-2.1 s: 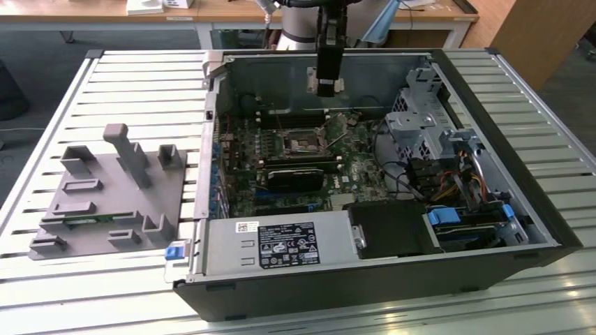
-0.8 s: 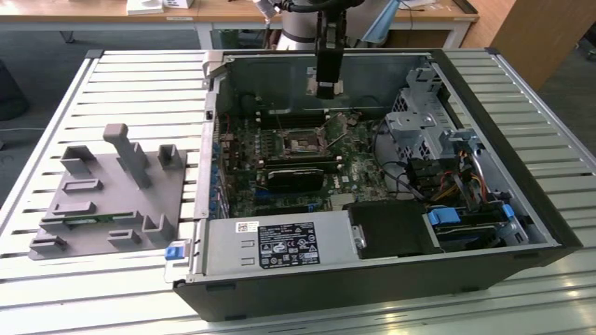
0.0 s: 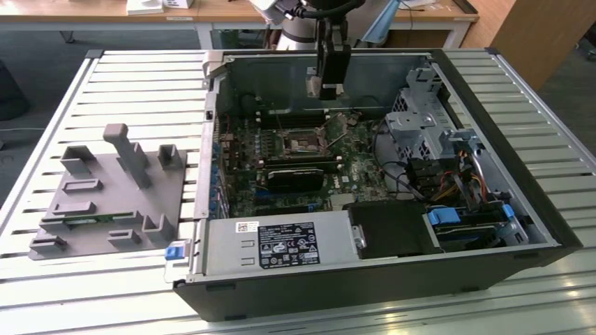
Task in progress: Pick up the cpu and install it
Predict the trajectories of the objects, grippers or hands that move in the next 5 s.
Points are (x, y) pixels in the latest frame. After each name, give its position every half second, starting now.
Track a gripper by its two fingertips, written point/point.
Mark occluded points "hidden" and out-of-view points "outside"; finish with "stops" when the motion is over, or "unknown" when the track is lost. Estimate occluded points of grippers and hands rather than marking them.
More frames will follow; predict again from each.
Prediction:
square silver CPU: (325, 88) (324, 88) (323, 88) (323, 89) (323, 90) (323, 92) (322, 93) (322, 95) (321, 98) (320, 101) (319, 105)
gripper: (327, 106)/(323, 86) (326, 106)/(323, 86) (326, 105)/(322, 86) (325, 106)/(322, 86) (325, 107)/(321, 88) (325, 109)/(321, 89) (325, 110)/(320, 91) (326, 111)/(319, 91) (326, 113)/(319, 94) (325, 117)/(318, 98) (324, 122)/(317, 103)

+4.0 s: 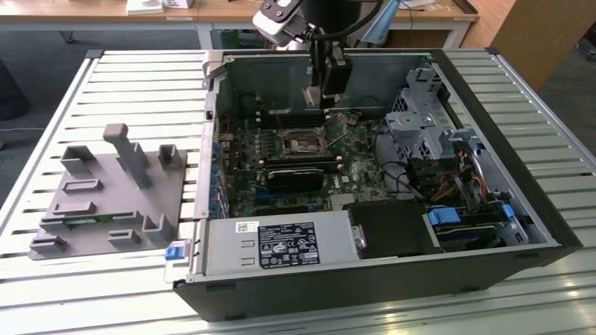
square silver CPU: (321, 98) (320, 101) (319, 105) (318, 108) (317, 111) (317, 114) (316, 116) (315, 119) (314, 120) stops
gripper: (326, 113)/(319, 94) (325, 117)/(318, 98) (324, 122)/(317, 103) (324, 124)/(317, 105) (322, 125)/(316, 107) (321, 128)/(315, 110) (321, 131)/(315, 112) (320, 134)/(315, 116) (319, 134)/(313, 117) stops

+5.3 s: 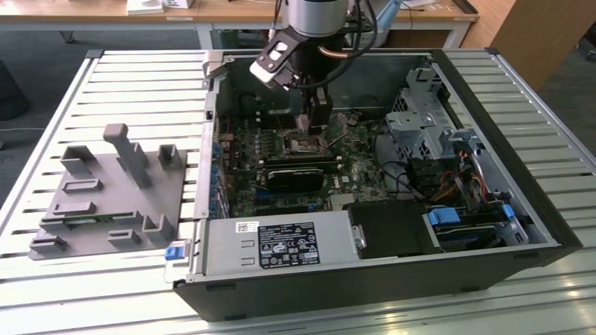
square silver CPU: (311, 124) (310, 125) (310, 126) (309, 127) (308, 128) (308, 129) (307, 131) (306, 132) stops
gripper: (314, 139)/(310, 121) (312, 140)/(308, 122) (312, 140)/(307, 123) (311, 142)/(307, 124) (311, 143)/(306, 126) (309, 144)/(306, 127) (308, 144)/(305, 128) (308, 146)/(304, 130) stops

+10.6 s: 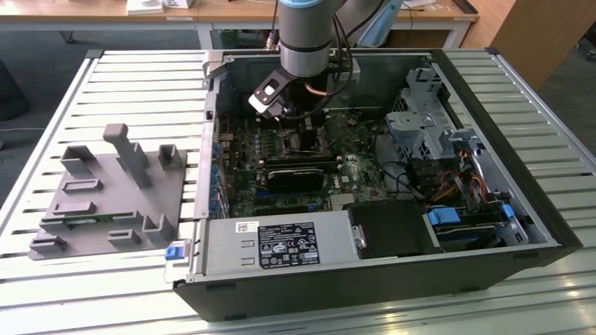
gripper: (305, 156)/(301, 137) (304, 156)/(301, 137) (305, 155)/(301, 136) (305, 153)/(301, 135) (304, 149)/(302, 138) (304, 146)/(303, 142) stops

